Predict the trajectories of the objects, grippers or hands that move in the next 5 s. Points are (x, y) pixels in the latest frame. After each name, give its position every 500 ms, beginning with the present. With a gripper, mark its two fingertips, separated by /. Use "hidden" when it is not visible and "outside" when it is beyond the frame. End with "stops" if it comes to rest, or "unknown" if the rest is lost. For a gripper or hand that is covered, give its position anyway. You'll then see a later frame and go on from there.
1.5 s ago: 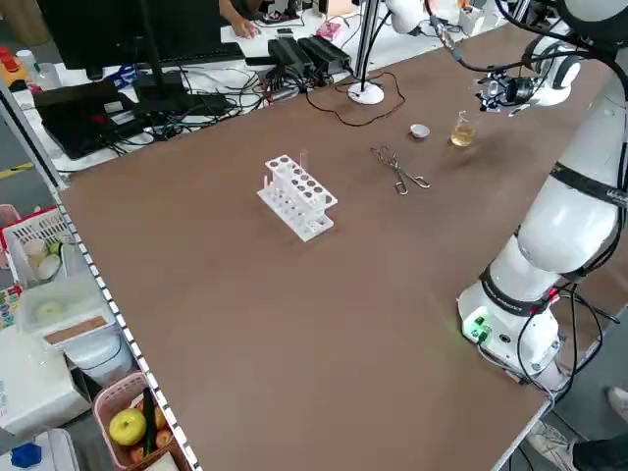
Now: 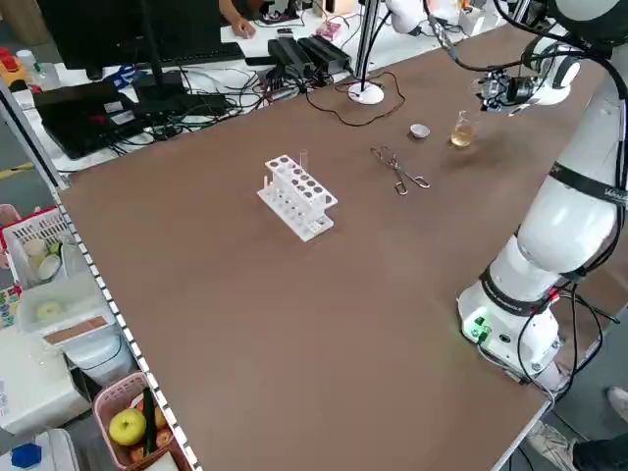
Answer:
small clear glass beaker: (482, 97) (482, 93) (483, 88) (486, 81) (493, 69) (508, 67) (525, 67) (542, 67) (549, 72) (556, 78) (556, 84)
robot gripper: (484, 108)/(479, 83) (481, 105)/(482, 81) (478, 101)/(485, 79) (479, 94)/(490, 73) (485, 80)/(499, 63) (500, 77)/(515, 63) (517, 77)/(533, 65) (534, 77)/(551, 67) (539, 78)/(559, 75) (545, 79)/(566, 83) (545, 84)/(566, 89)

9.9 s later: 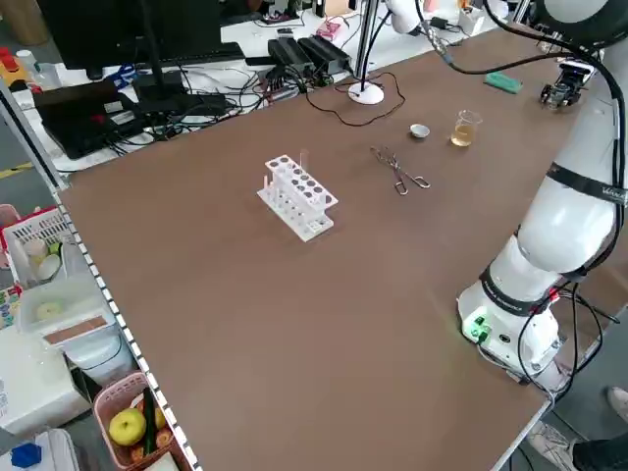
robot gripper: (544, 98)/(565, 104) (542, 98)/(566, 104) (541, 98)/(567, 105) (540, 98)/(568, 105) (542, 93)/(570, 100) (544, 87)/(572, 94) (547, 80)/(575, 87) (549, 73)/(579, 79) (553, 63)/(582, 69) (555, 55)/(585, 61) (555, 54)/(585, 60)

